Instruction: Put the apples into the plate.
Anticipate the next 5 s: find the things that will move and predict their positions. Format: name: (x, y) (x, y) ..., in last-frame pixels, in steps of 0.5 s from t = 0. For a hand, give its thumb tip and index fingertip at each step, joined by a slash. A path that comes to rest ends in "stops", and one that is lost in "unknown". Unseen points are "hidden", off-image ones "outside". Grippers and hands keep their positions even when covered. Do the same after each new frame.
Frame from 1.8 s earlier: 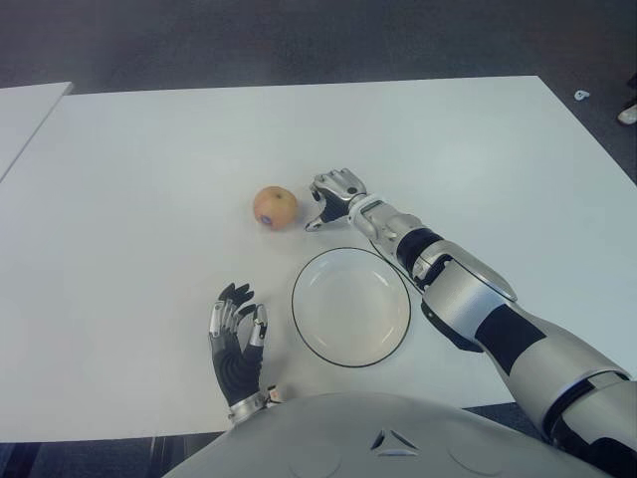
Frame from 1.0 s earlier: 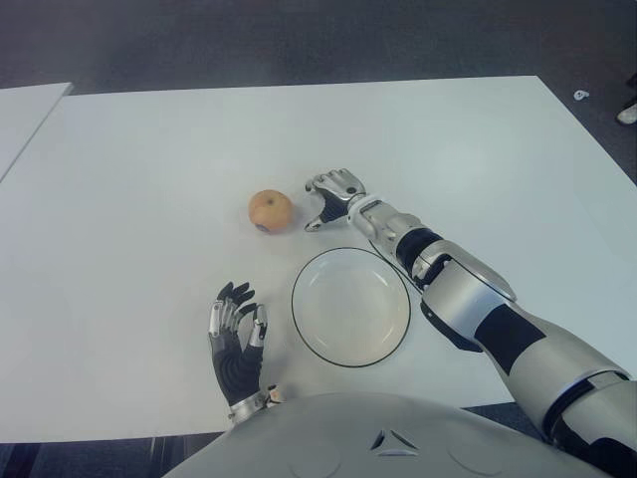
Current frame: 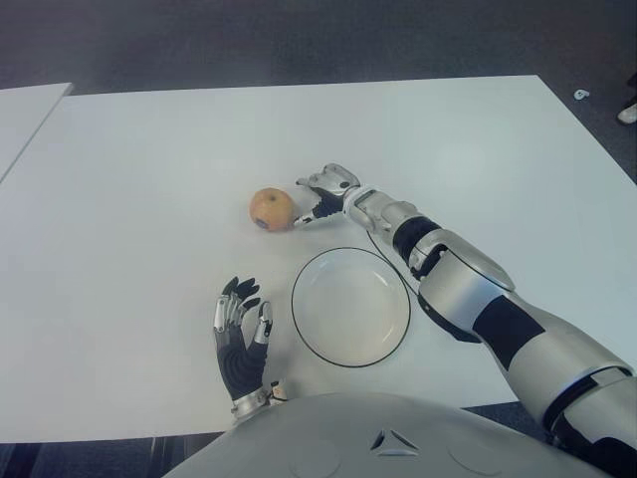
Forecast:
left robot hand: (267, 303)/(237, 278) (269, 301)/(240, 276) (271, 300)/(242, 274) (273, 299)/(244, 273) (276, 298)/(246, 271) (274, 294)/(239, 268) (262, 284)/(226, 260) (256, 273)/(220, 251) (254, 271)/(218, 248) (250, 269)/(211, 249) (261, 255)/(223, 230)
right robot hand: (294, 224)/(297, 182) (288, 228)/(286, 187) (286, 229)/(283, 188) (282, 228)/(277, 185) (279, 225)/(273, 182) (286, 219)/(283, 178) (290, 200)/(291, 158) (297, 181)/(302, 138) (309, 175)/(314, 132) (322, 173)/(327, 129) (337, 186)/(343, 144)

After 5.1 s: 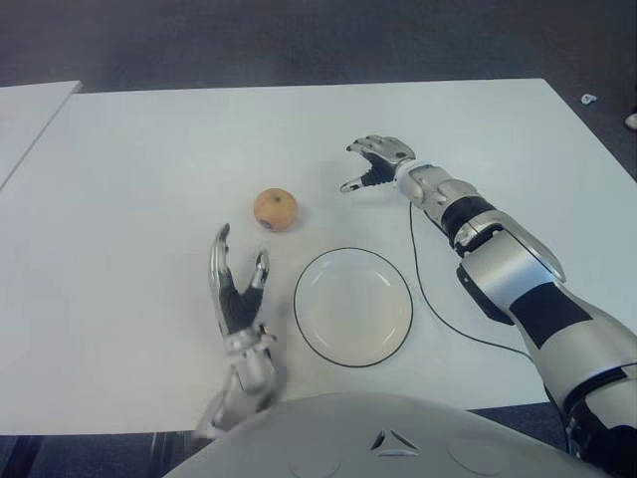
left robot hand: (264, 251)/(227, 225) (228, 226)/(189, 192) (220, 211)/(179, 171) (229, 202)/(188, 156) (224, 202)/(184, 157) (236, 205)/(205, 161) (252, 209)/(226, 164) (267, 212)/(247, 167) (279, 214)/(263, 167) (285, 212)/(270, 165) (290, 211)/(276, 163)
right robot hand: (340, 189)/(346, 148) (384, 201)/(395, 159) (404, 207)/(420, 166) (406, 210)/(429, 170) stops

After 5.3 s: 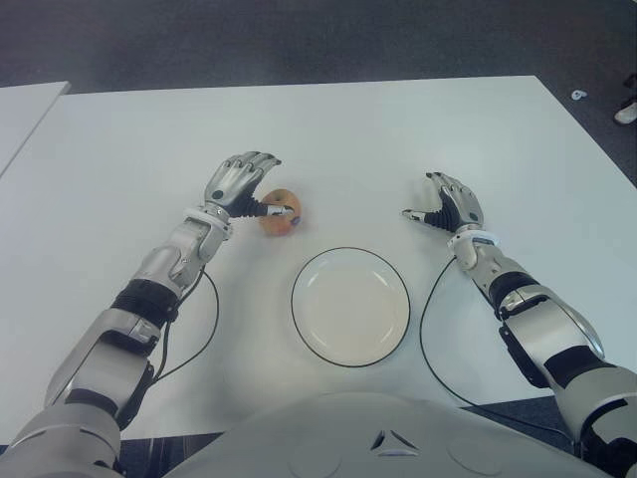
left robot hand: (294, 210)/(281, 161) (296, 214)/(283, 165) (298, 217)/(285, 169) (300, 223)/(288, 179) (301, 225)/(289, 181) (303, 224)/(290, 180) (306, 222)/(290, 184) (307, 221)/(289, 185) stops

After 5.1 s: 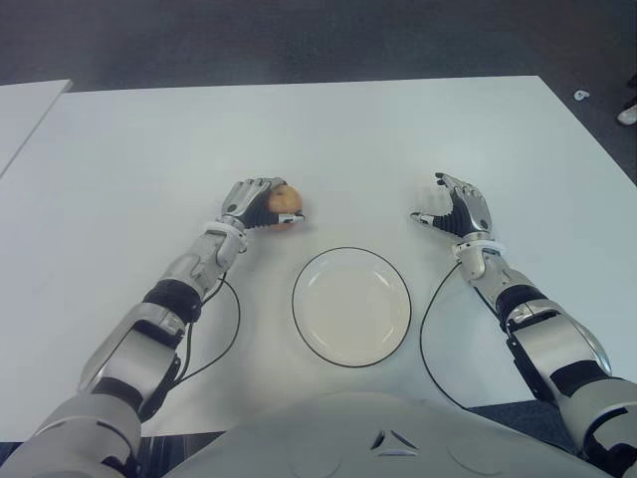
red-yellow apple: (282, 207) (272, 182) (276, 170) (284, 182) (323, 222) (331, 247) (343, 264) (346, 274) (346, 279) stops
left robot hand: (305, 217)/(286, 182) (296, 198)/(278, 155) (301, 192)/(283, 142) (307, 206)/(292, 155) (344, 252)/(335, 194) (353, 278)/(344, 219) (363, 296)/(355, 237) (366, 306)/(358, 247) (366, 311)/(359, 254) stops

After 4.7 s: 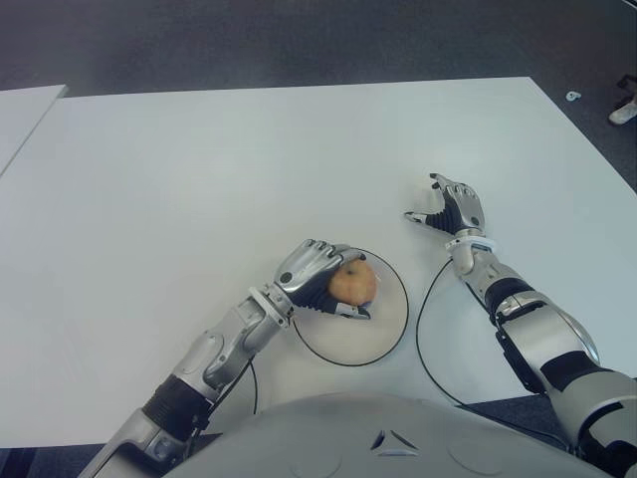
left robot hand: (370, 317)/(365, 257) (368, 312)/(363, 250) (368, 309)/(362, 248) (368, 307)/(364, 243) (368, 306)/(369, 236) (367, 307)/(370, 235) (366, 310)/(369, 238) (365, 311)/(368, 240) (339, 253)/(328, 187) (282, 191)/(256, 148) (252, 186)/(230, 164)

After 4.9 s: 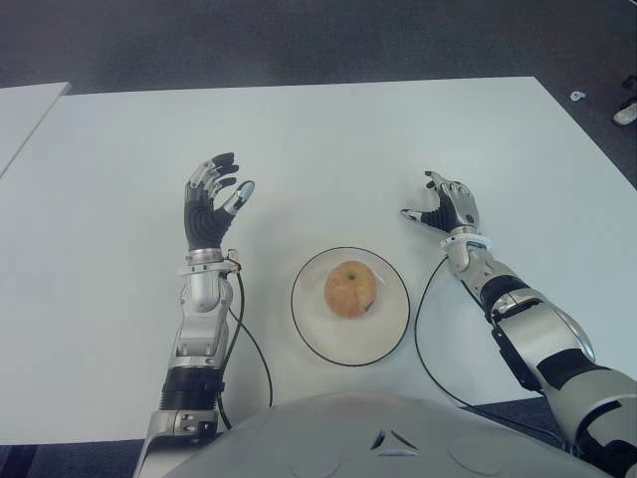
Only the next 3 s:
left robot hand: (253, 182)/(231, 159) (247, 202)/(225, 184) (241, 221)/(218, 208) (236, 229)/(213, 217) (240, 231)/(214, 217) (245, 235)/(219, 220) (247, 240)/(223, 222)
right robot hand: (400, 211)/(425, 172) (398, 212)/(421, 175) (395, 213)/(418, 178) (402, 214)/(420, 181) (412, 211)/(419, 182) (415, 218)/(416, 188) (418, 225)/(418, 193)

